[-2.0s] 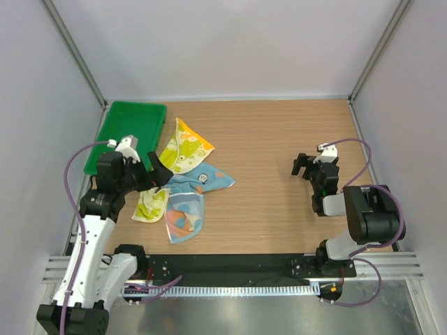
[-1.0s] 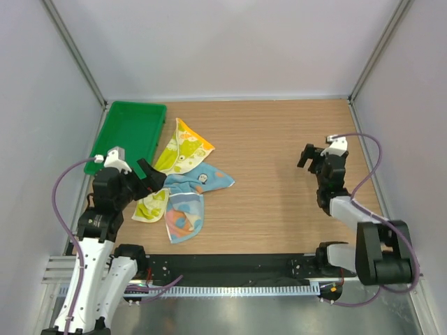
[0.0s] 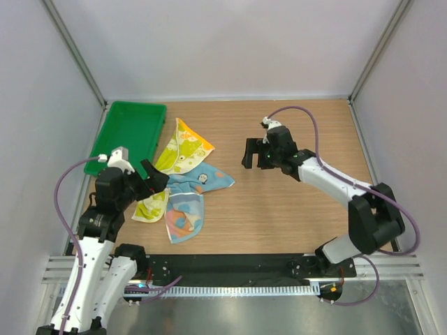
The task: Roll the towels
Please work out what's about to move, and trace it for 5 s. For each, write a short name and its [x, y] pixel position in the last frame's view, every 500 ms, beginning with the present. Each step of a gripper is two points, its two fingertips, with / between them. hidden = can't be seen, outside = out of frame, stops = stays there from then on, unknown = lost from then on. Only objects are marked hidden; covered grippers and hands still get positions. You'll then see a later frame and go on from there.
blue polka-dot towel: [193, 197] [193, 197] [191, 198] [207, 194] [229, 188] [249, 183] [256, 181] [256, 181] [256, 181] [259, 179] [262, 177]
robot's left gripper: [147, 184]/[168, 176] [144, 189]/[167, 181] [139, 191]/[163, 183] [136, 193]/[160, 184] [146, 191]/[169, 185] [174, 197]/[195, 195] [233, 197]/[253, 202] [242, 200]/[260, 204] [238, 205]/[254, 209] [240, 206]/[240, 206] [227, 200]/[227, 200]
robot's right gripper: [242, 162]/[263, 161] [219, 174]/[237, 173] [198, 186]/[212, 184] [204, 194]/[204, 194] [235, 172]/[235, 172] [274, 170]/[297, 176] [291, 173]/[315, 181] [290, 178]/[314, 187] [289, 177]/[313, 186] [289, 166]/[313, 175] [268, 147]/[288, 151]

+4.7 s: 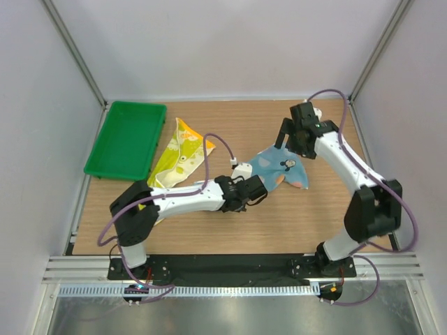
robot's left gripper: [233, 204]/[233, 204] [220, 199]/[220, 199] [213, 195]/[213, 195] [212, 196]/[212, 196] [204, 182]/[204, 182] [199, 186]/[199, 186] [219, 163]/[219, 163] [204, 138]/[220, 134] [191, 187]/[208, 183] [192, 195]/[208, 191] [196, 193]/[210, 190]
robot's right gripper: [279, 148]/[301, 155] [267, 148]/[286, 152] [272, 144]/[285, 146] [279, 143]/[279, 143] [289, 140]/[289, 140] [328, 159]/[328, 159] [333, 151]/[333, 151] [297, 121]/[319, 130] [308, 154]/[330, 164] [304, 173]/[316, 182] [303, 172]/[319, 185]

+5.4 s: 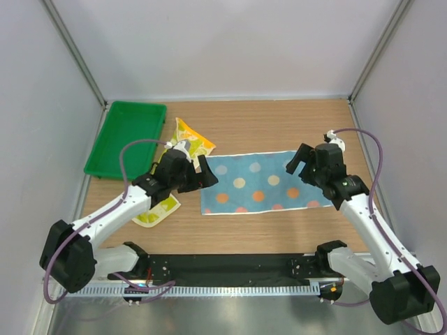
blue polka-dot towel: [265, 182] [265, 182] [265, 182] [265, 182] [264, 182] [260, 180] [259, 180] [258, 180] stops
robot's left gripper: [198, 185]/[217, 180] [206, 202]/[219, 199] [200, 211]/[213, 207] [206, 210]/[207, 209] [206, 207]/[206, 207] [200, 204]/[200, 204] [200, 204]/[200, 204] [199, 204]/[199, 204] [200, 200]/[200, 200] [199, 200]/[199, 200] [197, 201]/[197, 201]
robot's right gripper: [288, 166]/[310, 176] [290, 176]/[313, 187] [293, 182]/[315, 194] [319, 185]/[334, 204] [323, 195]/[332, 208] [328, 200]/[328, 201] [320, 194]/[326, 204] [314, 196]/[321, 208] [317, 202]/[324, 213] [320, 203]/[323, 208] [320, 203]/[320, 203]

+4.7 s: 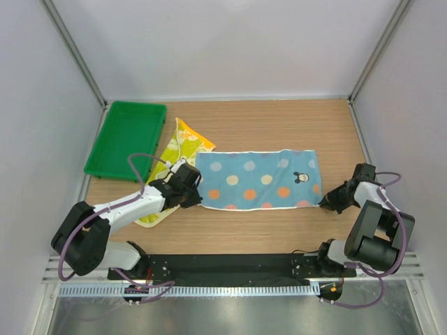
robot's left gripper: [199, 200]/[199, 200] [195, 201]/[195, 201] [195, 203]/[195, 203] [186, 204]/[186, 204] [193, 182]/[193, 182] [190, 179]/[190, 179] [183, 169]/[196, 165] [170, 164]/[191, 157] [180, 182]/[199, 176] [180, 194]/[193, 190] [188, 191]/[188, 191]
robot's right gripper: [321, 204]/[321, 205] [321, 197]/[321, 197] [327, 191]/[327, 191] [328, 192]/[328, 192] [324, 182]/[324, 182] [319, 181]/[319, 181] [313, 161]/[321, 172] [317, 149]/[326, 158] [306, 182]/[306, 183] [312, 194]/[313, 194] [312, 194]/[313, 195]

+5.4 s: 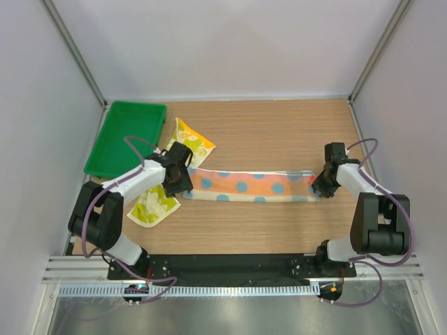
blue polka-dot towel: [251, 186] [251, 186] [251, 186] [251, 186] [257, 186] [268, 186] [260, 185] [249, 185] [240, 186] stops
robot's left gripper: [176, 196]/[188, 191] [160, 174]/[178, 170] [147, 175]/[168, 173] [139, 170]/[166, 167] [138, 170]/[165, 166] [138, 170]/[165, 167] [138, 170]/[165, 167] [137, 170]/[164, 166] [137, 170]/[164, 167] [138, 170]/[164, 167] [146, 172]/[169, 169]
robot's right gripper: [316, 191]/[321, 195] [316, 178]/[327, 188] [310, 195]/[321, 206] [312, 195]/[319, 204] [318, 196]/[320, 199] [335, 186]/[335, 187] [305, 162]/[306, 163] [259, 157]/[260, 157] [226, 170]/[227, 170] [197, 196]/[216, 193] [192, 184]/[213, 181]

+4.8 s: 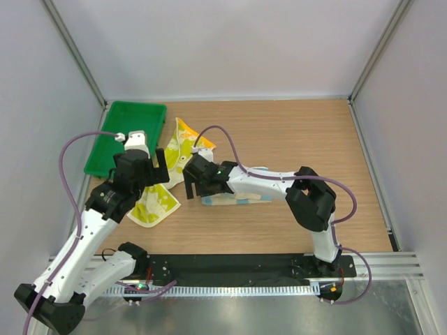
blue polka-dot towel: [237, 186] [237, 186] [237, 186] [237, 186] [237, 187] [236, 190] [231, 199] [231, 201] [239, 197] stops
robot's left gripper: [138, 170]/[164, 167] [171, 177]/[191, 175] [203, 181]/[220, 181] [213, 184]/[226, 183] [220, 190]/[220, 190] [215, 194]/[215, 194] [203, 214]/[205, 214] [202, 217]/[203, 217] [211, 205]/[212, 205] [204, 196]/[211, 198] [198, 190]/[212, 193]
robot's right gripper: [190, 194]/[210, 190] [230, 168]/[248, 170] [262, 174]/[278, 178] [264, 184]/[279, 188] [264, 184]/[279, 187] [265, 185]/[283, 189] [252, 176]/[254, 177] [250, 199]/[250, 199] [266, 201]/[266, 201] [283, 197]/[283, 197] [266, 189]/[266, 189]

